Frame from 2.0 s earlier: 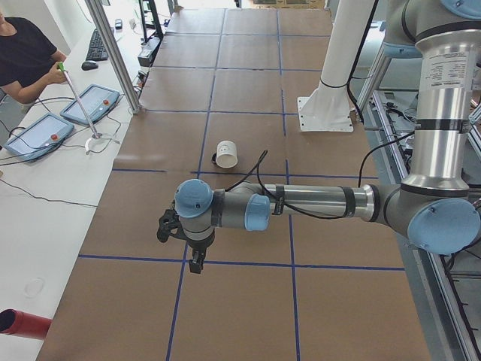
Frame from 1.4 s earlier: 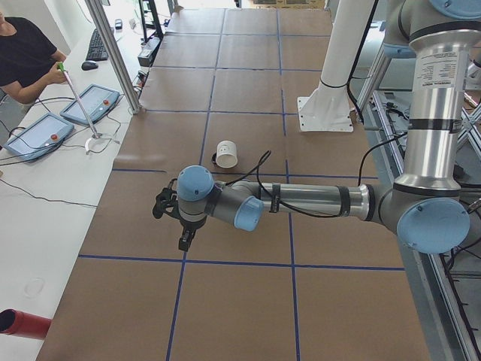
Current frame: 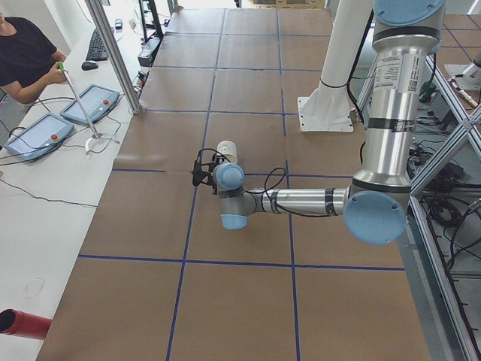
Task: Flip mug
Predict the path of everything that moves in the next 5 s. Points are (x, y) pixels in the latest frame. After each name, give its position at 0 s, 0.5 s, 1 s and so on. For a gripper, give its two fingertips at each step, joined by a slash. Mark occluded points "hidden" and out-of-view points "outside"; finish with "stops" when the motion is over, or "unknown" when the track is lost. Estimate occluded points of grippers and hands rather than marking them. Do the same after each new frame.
white mug with black handle: (225, 154) (225, 154) (225, 154) (225, 154) (225, 154) (225, 154) (225, 149) (225, 139) (224, 126) (221, 106) (221, 96)
robot's left gripper: (216, 183)/(217, 162) (222, 172)/(220, 153) (226, 163)/(222, 145) (225, 160)/(222, 142) (225, 157)/(222, 139) (224, 152)/(221, 139) (222, 141)/(222, 140) (226, 129)/(226, 128) (224, 117)/(224, 116) (220, 98)/(220, 97) (222, 90)/(222, 89)

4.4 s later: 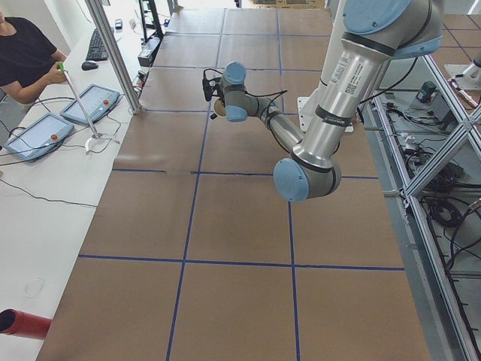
white mug with black handle: (221, 108) (221, 98) (225, 99) (231, 102) (235, 105) stops
robot's left gripper: (221, 100)/(221, 99) (221, 89)/(221, 88) (229, 96)/(229, 95) (232, 98)/(232, 97) (236, 99)/(236, 98) (237, 100)/(237, 97) (238, 97)/(239, 86) (229, 96)/(234, 85) (209, 105)/(217, 94) (187, 134)/(199, 122) (167, 183)/(182, 167)

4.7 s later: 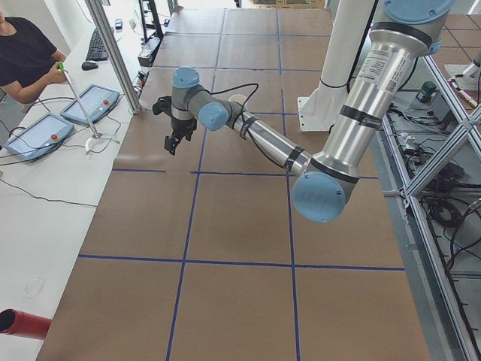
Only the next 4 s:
robot's left gripper: (174, 153)/(189, 140) (172, 208)/(185, 189) (203, 252)/(214, 228) (215, 265)/(223, 239) (215, 269)/(221, 242) stops

